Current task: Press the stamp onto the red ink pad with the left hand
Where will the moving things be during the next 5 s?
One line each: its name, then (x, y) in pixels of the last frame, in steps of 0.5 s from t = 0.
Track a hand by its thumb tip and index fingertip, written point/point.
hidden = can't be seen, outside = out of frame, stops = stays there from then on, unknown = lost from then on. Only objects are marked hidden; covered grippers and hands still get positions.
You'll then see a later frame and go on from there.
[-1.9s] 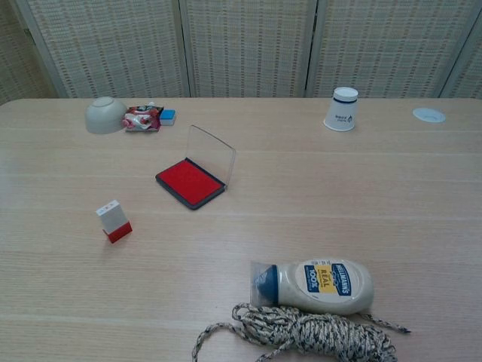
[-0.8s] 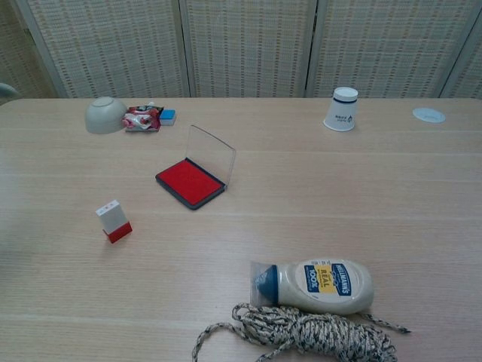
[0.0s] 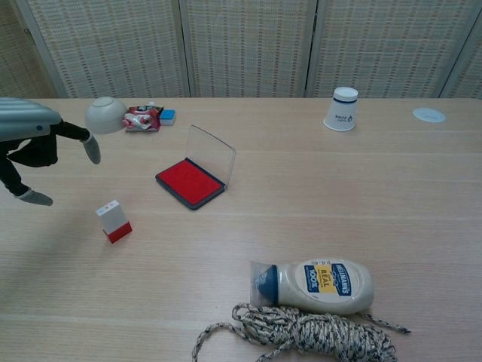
white and red stamp: (114, 221) (114, 221) (111, 224) (110, 224) (107, 225) (102, 219) (108, 174) (141, 151) (166, 154) (190, 161) (191, 161)
five-fingered robot hand: (52, 203)/(98, 163) (75, 227)/(115, 192) (88, 228)/(115, 203) (94, 230)/(119, 207) (96, 230)/(115, 209) (92, 225)/(109, 203) (98, 179)/(115, 157) (132, 154)/(148, 134) (159, 156)/(173, 138) (183, 163)/(197, 146) (186, 164)/(199, 147)

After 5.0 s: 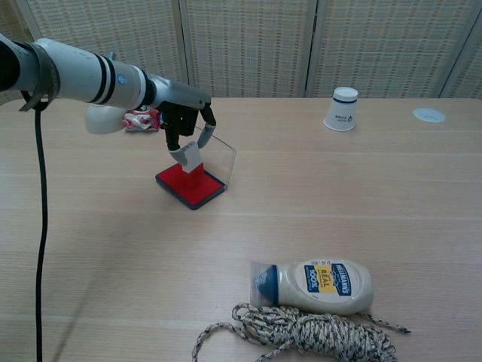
white and red stamp: (191, 161) (189, 166) (187, 167) (186, 169) (185, 168) (175, 164) (152, 167) (142, 178) (137, 185) (135, 190) (139, 186)
five-fingered robot hand: (186, 164)/(199, 147) (184, 168)/(196, 152) (182, 170)/(195, 154) (180, 172)/(194, 156) (179, 172)/(193, 155) (169, 166)/(182, 149) (145, 171)/(158, 152) (136, 183)/(147, 163) (131, 189)/(143, 170) (130, 194)/(141, 175) (128, 194)/(149, 171)

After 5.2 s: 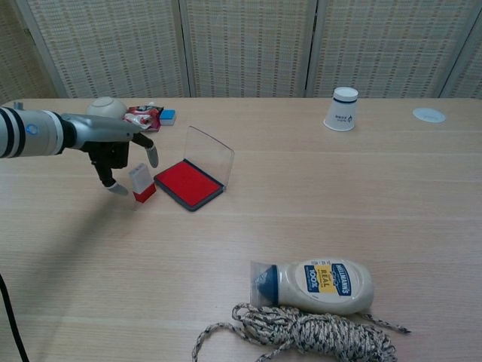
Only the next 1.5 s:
five-fingered robot hand: (127, 193)/(155, 167) (115, 168)/(147, 130) outside outside

